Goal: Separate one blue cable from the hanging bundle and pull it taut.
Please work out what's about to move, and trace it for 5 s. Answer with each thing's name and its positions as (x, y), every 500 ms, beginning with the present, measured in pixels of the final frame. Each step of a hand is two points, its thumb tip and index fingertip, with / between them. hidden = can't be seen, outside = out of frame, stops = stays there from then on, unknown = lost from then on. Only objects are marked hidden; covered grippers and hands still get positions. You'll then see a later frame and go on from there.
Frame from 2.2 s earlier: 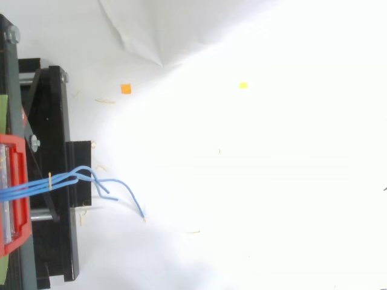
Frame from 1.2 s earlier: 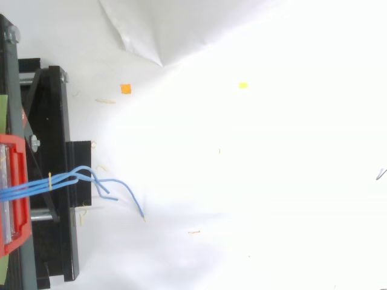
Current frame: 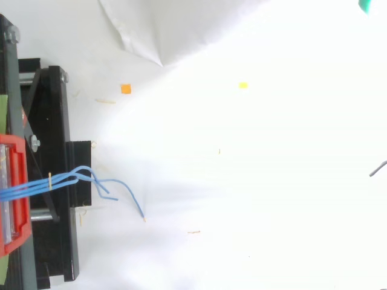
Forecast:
five-fingered robot hand: outside (386, 108)/(287, 42) (333, 129)/(236, 66) (213, 152)/(167, 98) (143, 170)/(119, 120) (106, 180)/(87, 133) (92, 185)/(76, 141) (86, 189)/(73, 147) (82, 193)/(71, 154) (80, 200)/(69, 160) (73, 224)/(63, 177)

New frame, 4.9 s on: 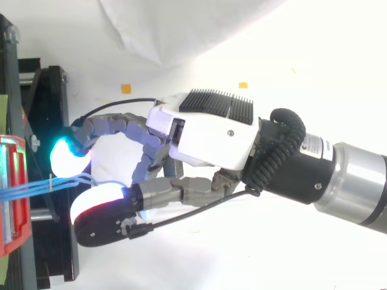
blue cable: (64, 179) (64, 195) (64, 201) (64, 207) (65, 202) (67, 195) (69, 188) (72, 184) (74, 187) (75, 193) (73, 198)
blue cable: (68, 181) (67, 199) (66, 205) (65, 211) (66, 204) (68, 198) (70, 192) (72, 188) (74, 191) (73, 196) (72, 201)
blue cable: (77, 183) (77, 205) (74, 202) (71, 199) (72, 193) (73, 186) (73, 180) (73, 176) (74, 180) (73, 186) (71, 192)
five-fingered robot hand: (73, 220)/(63, 173) (73, 248)/(60, 198) (78, 257)/(66, 216) (83, 264)/(71, 233) (82, 243)/(69, 224) (81, 214)/(66, 211) (80, 185)/(66, 197) (79, 168)/(68, 185) (77, 173)/(69, 188) (75, 184)/(66, 192) (68, 196)/(59, 196)

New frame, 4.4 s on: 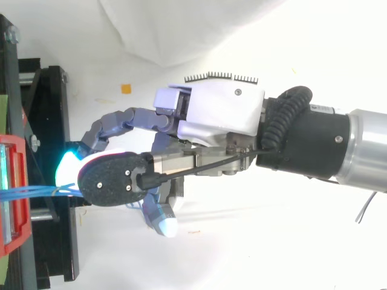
blue cable: (75, 192) (73, 197) (72, 202) (72, 209) (72, 216) (73, 227) (75, 231) (79, 224) (86, 215) (88, 214) (91, 205)
blue cable: (74, 195) (72, 200) (70, 205) (70, 211) (70, 218) (69, 231) (67, 238) (69, 236) (71, 229) (73, 228) (76, 223)
blue cable: (73, 184) (71, 191) (69, 197) (69, 203) (70, 208) (70, 219) (70, 227) (69, 230) (68, 225) (71, 224) (75, 218)
five-fingered robot hand: (76, 181)/(68, 192) (70, 194)/(60, 195) (63, 207)/(53, 199) (60, 218)/(48, 208) (59, 230)/(43, 218) (58, 249)/(42, 234) (61, 269)/(52, 249) (61, 266)/(53, 246) (62, 256)/(54, 240) (63, 254)/(56, 239) (63, 250)/(68, 243)

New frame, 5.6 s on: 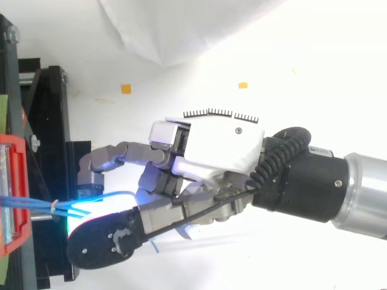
blue cable: (94, 198) (99, 166) (100, 158) (91, 167) (86, 175) (89, 172) (94, 166) (92, 170) (91, 175) (97, 185) (113, 200)
blue cable: (80, 217) (90, 183) (92, 179) (93, 187) (91, 192) (78, 196) (71, 199) (85, 196) (79, 196) (72, 194) (65, 191)
blue cable: (79, 211) (83, 177) (80, 169) (75, 183) (72, 183) (73, 171) (76, 170) (77, 169) (77, 168) (74, 164) (67, 156)
five-fingered robot hand: (68, 243)/(81, 240) (88, 195)/(102, 194) (78, 191)/(95, 190) (73, 187)/(90, 189) (72, 186)/(87, 188) (78, 200)/(90, 190) (84, 189)/(95, 193) (82, 138)/(98, 193) (80, 163)/(97, 189) (94, 190)/(111, 194) (132, 214)/(143, 209)

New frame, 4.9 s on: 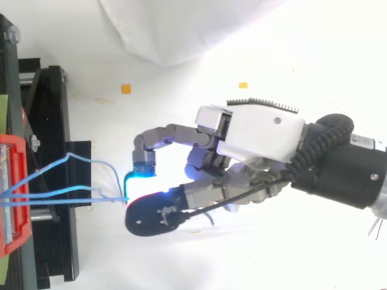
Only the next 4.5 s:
blue cable: (110, 200) (123, 198) (134, 196) (134, 198) (128, 211) (120, 207) (118, 205) stops
five-fingered robot hand: (126, 214)/(139, 209) (152, 214)/(161, 208) (177, 213)/(184, 204) (183, 217)/(193, 207) (169, 226)/(176, 214) (153, 238)/(157, 223) stops

